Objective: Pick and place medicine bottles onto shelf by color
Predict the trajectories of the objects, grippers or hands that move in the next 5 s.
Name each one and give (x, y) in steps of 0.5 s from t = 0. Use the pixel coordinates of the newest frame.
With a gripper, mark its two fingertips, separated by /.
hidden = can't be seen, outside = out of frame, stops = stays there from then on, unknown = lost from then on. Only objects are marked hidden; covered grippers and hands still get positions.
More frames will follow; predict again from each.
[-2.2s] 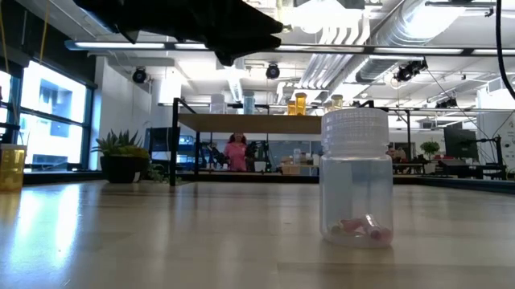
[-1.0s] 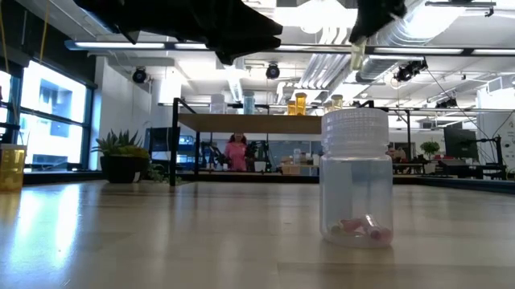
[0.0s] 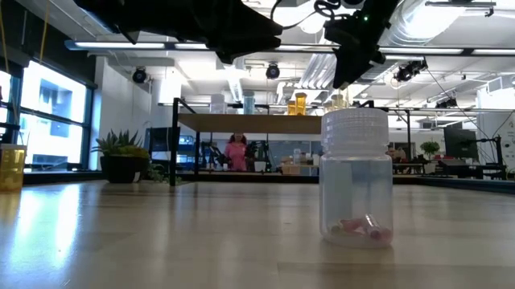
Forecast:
robot's left gripper: (280, 43)/(282, 32) (280, 43)/(282, 32) (280, 43)/(282, 32) (280, 43)/(282, 32) (279, 49)/(280, 39) (248, 46)/(247, 36) (195, 47)/(189, 35) (165, 83)/(156, 73) (163, 84)/(150, 69) (146, 83)/(129, 62) (145, 81)/(128, 58)
robot's right gripper: (335, 89)/(340, 90) (335, 94)/(340, 95) (336, 96)/(342, 97) (334, 93)/(343, 95) (337, 73)/(346, 76) (338, 41)/(344, 49) (335, 36)/(339, 47) (329, 52)/(330, 66) outside/(332, 32) (333, 31)/(321, 68) (358, 70)/(329, 101)

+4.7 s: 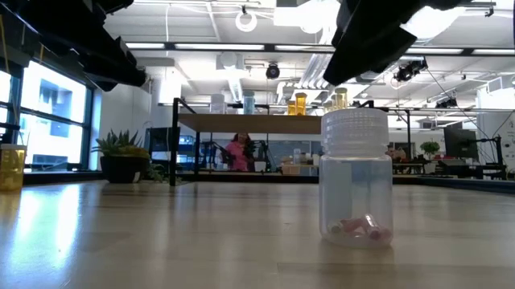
clear medicine bottle with pink pills: (356, 177) (356, 177) (356, 177) (345, 168) (261, 127) (205, 84) (207, 64) (215, 56) (223, 49) (219, 69) (214, 88)
robot's left gripper: (144, 82)/(127, 60) (145, 80)/(129, 57) (147, 81)/(132, 59) (141, 86)/(123, 65) (126, 91)/(108, 78) (143, 85)/(132, 81) (150, 97)/(146, 95) stops
robot's right gripper: (346, 45)/(328, 83) (356, 92)/(329, 116) (365, 151)/(334, 161) (350, 145)/(333, 154) (248, 100)/(253, 112) (197, 69)/(205, 77) (206, 53)/(211, 59) (220, 22)/(225, 28) (222, 36)/(228, 41) (220, 56)/(225, 60) (210, 76)/(215, 80)

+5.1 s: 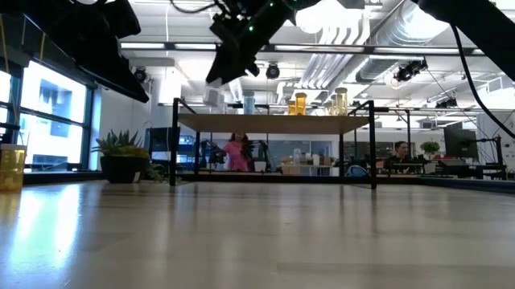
robot's left gripper: (148, 100)/(144, 94) (148, 100)/(144, 94) (147, 100)/(144, 94) (147, 101)/(143, 95) (141, 103)/(136, 96) (106, 114)/(99, 103) (40, 122)/(37, 103) outside/(7, 150) outside outside/(2, 172) outside/(13, 189)
robot's right gripper: (210, 80)/(215, 84) (210, 90)/(215, 93) (207, 87)/(215, 91) (210, 70)/(217, 75) (230, 69)/(236, 75) (236, 66)/(241, 71) (237, 67)/(242, 72) (235, 67)/(240, 71) stops

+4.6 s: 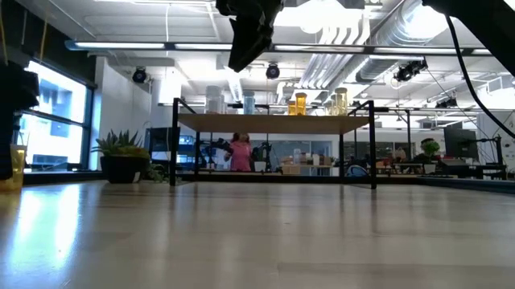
amber medicine bottle: (10, 168) (12, 168) (14, 168) (16, 168) (62, 143) (119, 113) (169, 87) (191, 79) (204, 75) (208, 82) (214, 93)
robot's left gripper: outside/(5, 176) outside/(21, 188) (9, 184)/(28, 189) (17, 184)/(26, 187) (59, 161)/(62, 164) (118, 135)/(118, 137) (189, 111)/(187, 107) (218, 99)/(216, 95) (217, 100)/(215, 96) (218, 105)/(215, 101) (225, 114)/(224, 111)
robot's right gripper: (232, 67)/(237, 71) (232, 67)/(237, 71) (232, 67)/(237, 71) (230, 66)/(235, 70) (239, 57)/(242, 62) (246, 43)/(248, 49) outside outside/(312, 4) (337, 70)/(336, 71) (315, 85)/(319, 90) (275, 70)/(282, 80)

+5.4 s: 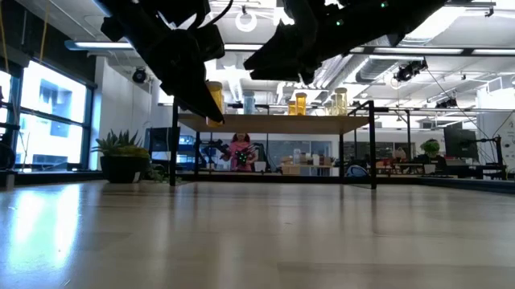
amber medicine bottle: (214, 104) (216, 102) (218, 98) (221, 95) (222, 94) (222, 94) (235, 82) (249, 71) (284, 42) (301, 75) (308, 97)
robot's left gripper: (222, 123)/(222, 121) (223, 122)/(223, 119) (227, 117)/(228, 113) (231, 112)/(231, 109) (232, 113)/(232, 110) (232, 113)/(232, 110) (228, 117)/(227, 113) (222, 119)/(220, 114) stops
robot's right gripper: (245, 67)/(251, 76) (227, 65)/(232, 76) (211, 62)/(217, 73) (213, 75)/(219, 85) (214, 76)/(218, 83) (215, 78)/(218, 83) (218, 82)/(221, 87) (242, 57)/(245, 62) (277, 21)/(281, 24) (294, 65)/(298, 66) (302, 86)/(306, 87)

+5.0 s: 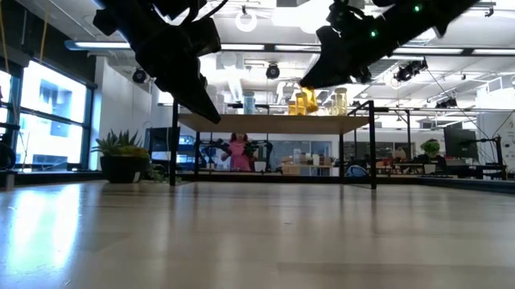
amber medicine bottle: (308, 97) (308, 81) (304, 87) (301, 94) (302, 100) stops
robot's right gripper: (302, 86)/(306, 87) (304, 69)/(309, 72) (301, 65)/(308, 67) (297, 83)/(304, 85) (297, 89)/(304, 91) (298, 92)/(305, 93) (297, 94)/(308, 95) (296, 93)/(309, 95) (298, 81)/(311, 83) (306, 39)/(317, 43) (316, 27)/(326, 29)

